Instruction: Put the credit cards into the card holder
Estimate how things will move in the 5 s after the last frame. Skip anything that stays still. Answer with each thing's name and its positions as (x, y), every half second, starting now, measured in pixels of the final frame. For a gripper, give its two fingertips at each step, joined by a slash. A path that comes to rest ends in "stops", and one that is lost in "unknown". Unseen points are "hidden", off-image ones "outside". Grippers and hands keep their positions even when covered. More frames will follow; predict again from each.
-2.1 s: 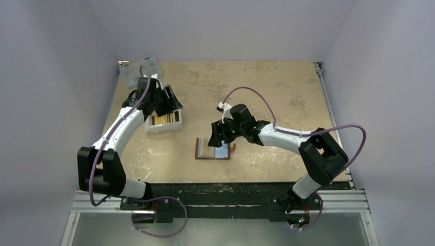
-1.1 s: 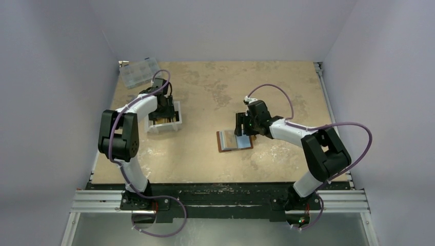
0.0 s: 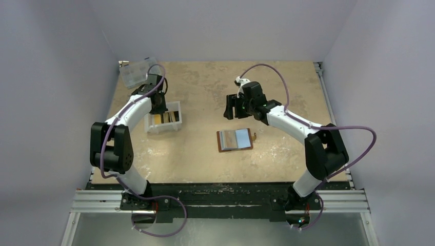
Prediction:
gold credit card: (161, 117) (158, 105) (158, 97) (162, 94) (166, 94) (171, 93) (176, 93) (202, 104) (240, 137) (245, 147) (243, 148)
robot's left gripper: (160, 113)/(161, 112) (156, 100)/(157, 100) (155, 88)/(155, 88) (159, 90)/(160, 89) (165, 90)/(165, 90) (167, 89)/(168, 88) (170, 89)/(171, 89) (170, 96)/(177, 93) (223, 127)/(228, 126) (230, 140)/(232, 140) (227, 140)/(229, 139)
robot's right gripper: (225, 115)/(237, 113) (215, 113)/(226, 110) (191, 104)/(202, 104) (175, 104)/(179, 105) (172, 102)/(173, 105) (172, 103)/(171, 107) (174, 100)/(173, 102) (196, 111)/(197, 111) (242, 143)/(242, 143) (245, 154)/(245, 154) (243, 153)/(243, 153)

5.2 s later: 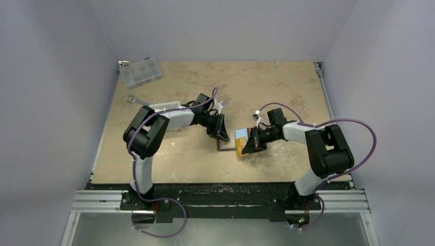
gold credit card: (242, 147) (240, 145) (239, 144) (240, 143) (243, 140) (241, 143) (240, 145) (239, 142) (238, 139) stops
robot's right gripper: (242, 152)/(242, 152) (241, 152)/(241, 152) (240, 149)/(240, 149) (241, 148)/(241, 148) (243, 148)/(243, 148) (241, 147)/(241, 147) (240, 149)/(240, 149) (240, 148)/(240, 148) (238, 143)/(238, 143) stops

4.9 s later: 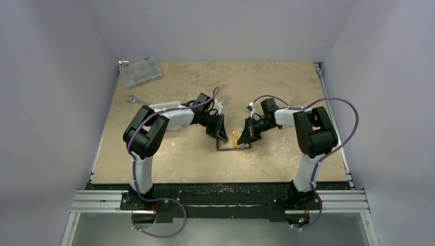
brown card holder: (235, 139) (235, 139) (234, 139) (233, 139) (232, 139) (231, 138) (227, 137) stops
gold credit card: (237, 138) (237, 138) (237, 137) (236, 137) (234, 136) (233, 136) (230, 136) (228, 136) stops
robot's left gripper: (226, 140)/(227, 140) (226, 140)/(227, 140) (226, 140)/(227, 140) (226, 140)/(227, 140) (225, 141)/(226, 141) (225, 140)/(227, 140) (220, 138)/(224, 138) (215, 131)/(219, 130) (210, 135)/(214, 135) stops
robot's right gripper: (238, 143)/(238, 143) (239, 143)/(239, 143) (239, 142)/(239, 142) (239, 142)/(239, 142) (235, 142)/(235, 142) (233, 140)/(239, 141) (235, 135)/(243, 135) (231, 130)/(236, 130) (230, 133)/(236, 133) (229, 134)/(235, 134) (222, 134)/(228, 135)

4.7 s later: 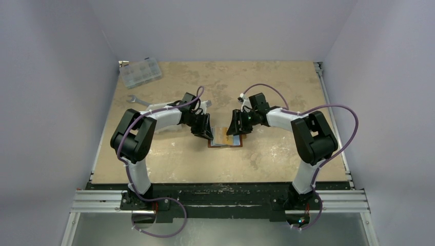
gold credit card: (228, 136) (223, 136) (222, 136) (221, 136) (219, 136) stops
robot's left gripper: (210, 138)/(213, 138) (209, 138)/(213, 138) (210, 131)/(214, 131) (212, 135)/(215, 135) (211, 136)/(214, 136) (208, 136)/(213, 136) (208, 141)/(212, 140) (192, 121)/(199, 120) (160, 117)/(172, 115) (160, 123)/(167, 122) (162, 120)/(163, 120)
robot's right gripper: (227, 134)/(234, 134) (219, 133)/(225, 134) (222, 136)/(229, 137) (223, 137)/(230, 137) (216, 136)/(223, 137) (218, 138)/(226, 137) (214, 136)/(222, 136) (226, 135)/(234, 135) (226, 133)/(234, 132) (226, 133)/(234, 131) (224, 127)/(233, 126)

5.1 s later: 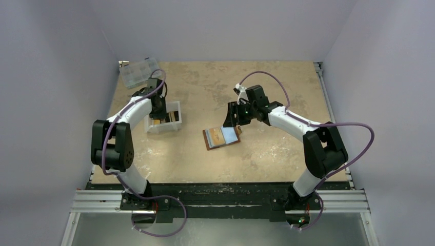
robot's left gripper: (162, 119)/(163, 119) (161, 114)/(161, 114) (157, 110)/(165, 109) (157, 123)/(166, 123) (160, 118)/(161, 118) (161, 115)/(161, 115) (160, 104)/(160, 104) (155, 119)/(170, 117) (155, 123)/(165, 123) (161, 119)/(162, 119) (157, 115)/(165, 114)
robot's right gripper: (224, 126)/(232, 124) (222, 123)/(230, 122) (213, 120)/(221, 118) (213, 121)/(221, 119) (205, 113)/(213, 111) (194, 113)/(201, 111) (186, 108)/(193, 107) (185, 110)/(192, 109) (186, 111)/(192, 110) (183, 109)/(189, 108) (180, 110)/(186, 109)

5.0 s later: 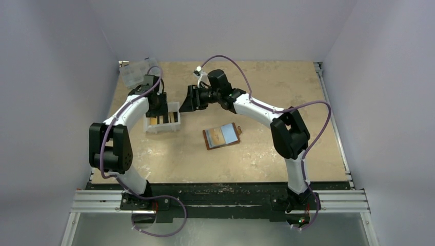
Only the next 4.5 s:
robot's left gripper: (156, 116)/(166, 115) (155, 124)/(165, 122) (159, 118)/(160, 118) (159, 115)/(160, 115) (152, 124)/(169, 121) (162, 122)/(166, 121) (163, 118)/(163, 118) (159, 115)/(160, 115) (158, 104)/(159, 104) (156, 112)/(170, 108)

